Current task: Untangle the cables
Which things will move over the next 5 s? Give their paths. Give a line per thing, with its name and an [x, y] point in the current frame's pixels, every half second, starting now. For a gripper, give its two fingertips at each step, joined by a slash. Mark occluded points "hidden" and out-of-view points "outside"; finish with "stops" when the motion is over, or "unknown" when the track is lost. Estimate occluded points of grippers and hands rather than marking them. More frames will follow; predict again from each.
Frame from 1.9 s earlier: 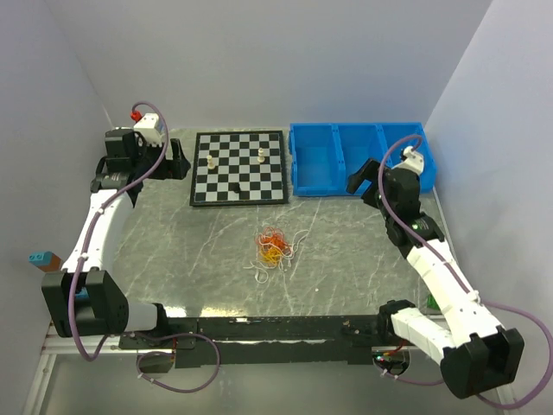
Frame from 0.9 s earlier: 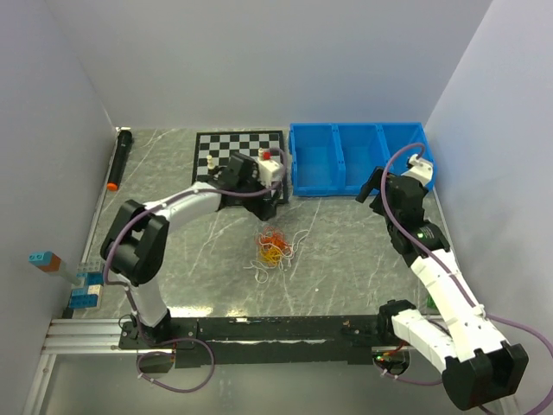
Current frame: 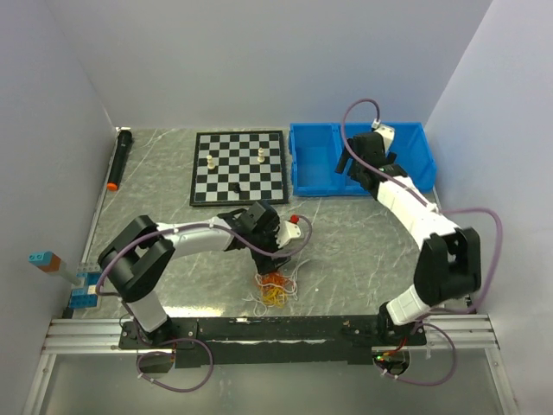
blue three-compartment bin: [362, 159] [362, 159] [365, 170] [367, 206] [358, 221] [355, 224] stops
white cable: [275, 285] [275, 285] [275, 285] [275, 285] [275, 285] [275, 285] [275, 285] [275, 285] [275, 284] [275, 280] [270, 274]
orange cable: [272, 278] [271, 277] [271, 277] [271, 277] [271, 277] [271, 277] [271, 277] [271, 277] [270, 276] [267, 272] [252, 257]
robot's left gripper: [269, 246]/[276, 271] [263, 182]/[280, 207] [230, 181]/[252, 200] [226, 184]/[248, 202] [225, 186]/[248, 204] [234, 211]/[249, 236] [250, 253]/[258, 277] [259, 258]/[265, 273] [261, 265]/[264, 271] [251, 255]/[251, 255] [219, 226]/[219, 226]
robot's right gripper: [346, 167]/[373, 176] [335, 162]/[357, 167] [340, 176]/[346, 177] [338, 217]/[345, 218] [329, 238]/[336, 238] [314, 230]/[333, 229] [295, 287]/[307, 281] [291, 283]/[298, 281] [295, 282]/[295, 282] [309, 284]/[309, 284] [318, 284]/[318, 284]

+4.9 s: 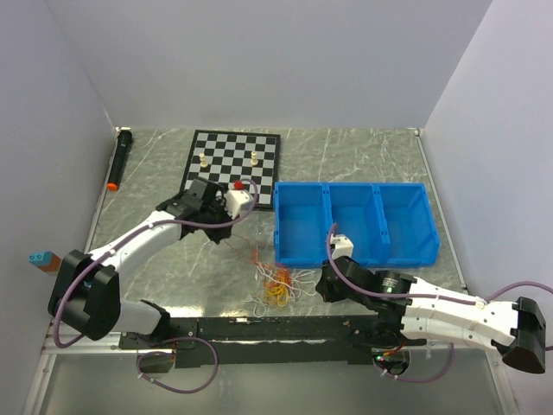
white cable: [282, 289] [267, 288] [260, 287] stops
white cable: [275, 277] [253, 266] [245, 262] [245, 262] [245, 262] [245, 262] [245, 262] [245, 262] [245, 262] [245, 262] [249, 264]
orange cable: [257, 259] [238, 251] [230, 248] stops
orange cable: [276, 276] [260, 272] stops
yellow cable: [277, 290] [265, 284] [258, 281] [257, 280] [257, 280] [257, 280] [257, 280] [257, 280] [257, 280] [259, 281] [262, 286]
robot's left gripper: [230, 235]/[230, 235] [204, 228]/[204, 228] [206, 230]/[206, 230] [206, 231]/[206, 231] stops
robot's right gripper: [318, 288]/[318, 288] [326, 250]/[326, 250] [282, 287]/[303, 277] [266, 279]/[282, 273] [267, 273]/[275, 271] [265, 276]/[277, 274] [265, 276]/[280, 274] [272, 283]/[287, 281] [263, 276]/[274, 276] [266, 273]/[272, 273] [270, 272]/[270, 272]

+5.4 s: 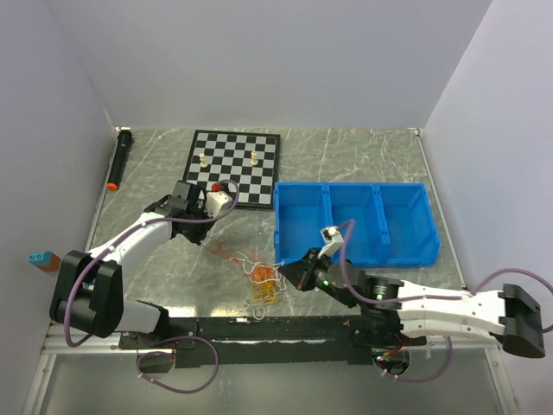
white cable: [266, 284] [292, 258] [331, 237] [352, 226] [371, 205] [352, 189] [376, 200] [380, 209] [392, 204] [398, 203] hidden
white cable: [253, 266] [265, 263] [273, 258] [242, 260] [236, 249] stops
orange cable: [231, 254] [232, 258] [234, 252] [217, 259] [215, 252] stops
orange cable: [260, 273] [264, 269] [276, 260] [241, 268] [235, 262] stops
yellow cable: [265, 291] [279, 289] [283, 285] [263, 279] [257, 278] stops
robot's left gripper: [204, 237]/[204, 237] [191, 242]/[191, 242] [177, 234]/[177, 234] [170, 233]/[170, 233] [181, 228]/[181, 228] [193, 226]/[193, 226] [192, 232]/[192, 232] [192, 234]/[192, 234] stops
robot's right gripper: [280, 268]/[280, 268] [316, 253]/[316, 253] [371, 209]/[371, 209] [409, 179]/[409, 179] [375, 160]/[375, 160] [380, 155]/[380, 155] [394, 162]/[394, 162] [416, 175]/[416, 175] [444, 168]/[444, 168] [461, 173]/[461, 173] [440, 179]/[440, 179]

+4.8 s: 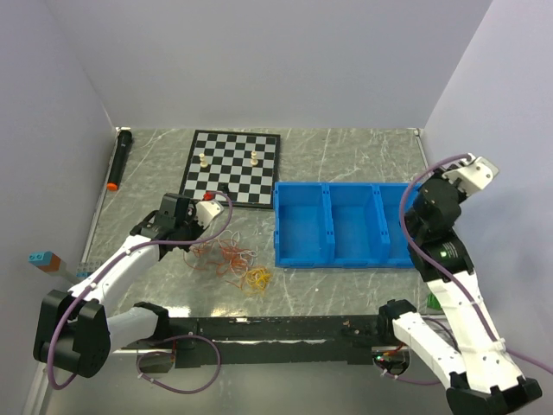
white cable: [233, 248] [233, 248] [233, 248] [233, 248] [234, 250] [237, 254] [237, 254] [237, 254] [239, 251] [247, 237] [259, 239]
orange cable: [214, 252] [214, 252] [214, 252] [213, 253] [211, 256] [210, 258] [210, 258] [210, 258] [212, 255] [222, 246] [230, 238]
orange cable: [235, 262] [235, 262] [235, 262] [235, 262] [235, 262] [235, 262] [235, 262] [235, 262] [238, 260] [249, 251] [263, 249]
yellow cable: [257, 278] [257, 278] [257, 278] [257, 278] [257, 278] [257, 278] [257, 278] [257, 278] [257, 277] [258, 270] [264, 267]
robot's left gripper: [192, 237]/[192, 237] [192, 238]/[192, 238] [193, 237]/[193, 237] [193, 236]/[193, 236] [184, 242]/[184, 242] [183, 241]/[183, 241] [184, 241]/[184, 241] [183, 241]/[183, 241] [183, 241]/[183, 241] [183, 245]/[183, 245] [178, 238]/[178, 238]
robot's right gripper: [450, 174]/[450, 174] [415, 195]/[421, 200] [361, 204]/[381, 213] [263, 267]/[282, 257] [225, 244]/[243, 235] [210, 236]/[226, 231] [210, 241]/[225, 237] [209, 240]/[221, 236] [213, 234]/[213, 234] [235, 219]/[235, 219] [277, 206]/[277, 206]

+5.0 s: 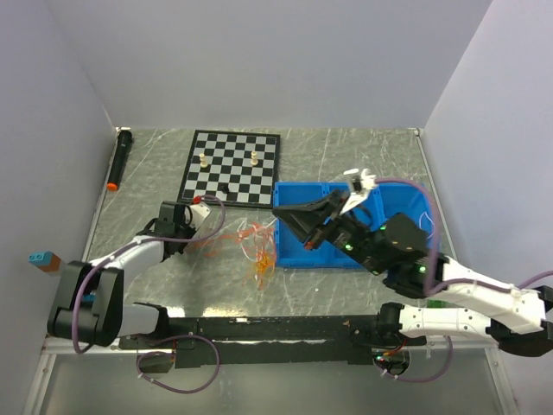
white cable: [257, 239] [303, 220] [363, 223] [321, 240] [278, 256] [259, 263] [252, 265] [245, 264] [257, 255] [301, 237] [327, 234]
orange cable: [229, 239] [259, 229] [285, 226] [258, 244] [248, 243] [245, 242] [245, 243] [244, 246] [243, 246] [238, 249] [229, 231]
orange cable: [261, 249] [309, 236] [350, 237] [317, 241] [294, 262] [281, 270] [275, 270] [268, 273] [263, 274] [288, 262] [305, 263]
yellow cable: [263, 265] [293, 298] [316, 284] stops
robot's left gripper: [179, 239]/[179, 239] [167, 228]/[167, 228] [164, 226]/[164, 226] [168, 222]/[180, 229] [203, 211]/[215, 231] [229, 221]/[224, 254] [238, 222]/[229, 256] [243, 241]/[241, 249] [242, 247]/[242, 247] [230, 249]/[230, 249] [214, 217]/[214, 217]
robot's right gripper: [274, 207]/[274, 207] [339, 179]/[339, 179] [419, 170]/[419, 170] [330, 177]/[330, 177] [265, 199]/[265, 199] [251, 203]/[251, 203] [237, 204]/[237, 204] [225, 208]/[225, 208] [226, 208]/[226, 208] [307, 171]/[307, 171] [328, 168]/[328, 168]

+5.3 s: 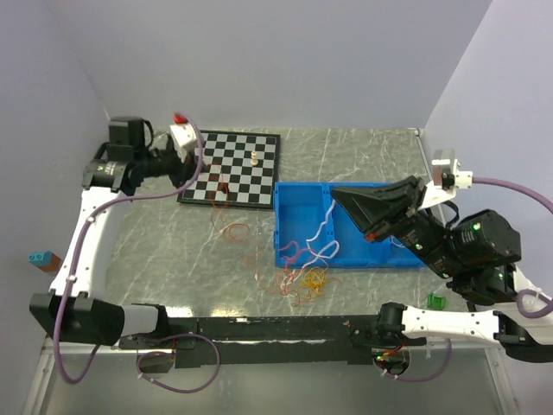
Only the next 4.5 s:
white cable: [317, 244] [375, 246] [348, 246] [360, 252] [359, 252] [356, 253] [358, 253] [358, 253] [355, 248] [353, 242]
orange cable: [225, 210] [190, 144] [235, 138] [281, 140] [295, 129] [291, 133] [302, 159] [300, 204] [299, 222] [299, 229]
orange cable: [295, 275] [347, 282] [331, 280] [337, 285] [338, 286] [337, 286] [337, 286] [337, 286] [336, 282] [334, 277]
robot's left gripper: [208, 169]/[208, 169] [164, 97]/[164, 97] [244, 90]/[244, 91] [283, 99]/[283, 99] [289, 62]/[289, 62] [294, 64]/[294, 64] [305, 94]/[305, 94] [294, 174]/[294, 174] [287, 196]/[292, 202] [296, 202]/[294, 234]
robot's right gripper: [334, 186]/[334, 186] [365, 193]/[365, 193] [354, 197]/[354, 197] [366, 198]/[366, 198] [363, 199]/[363, 199] [361, 202]/[361, 202] [365, 202]/[365, 202] [366, 201]/[366, 201] [356, 197]/[356, 197] [360, 182]/[360, 182]

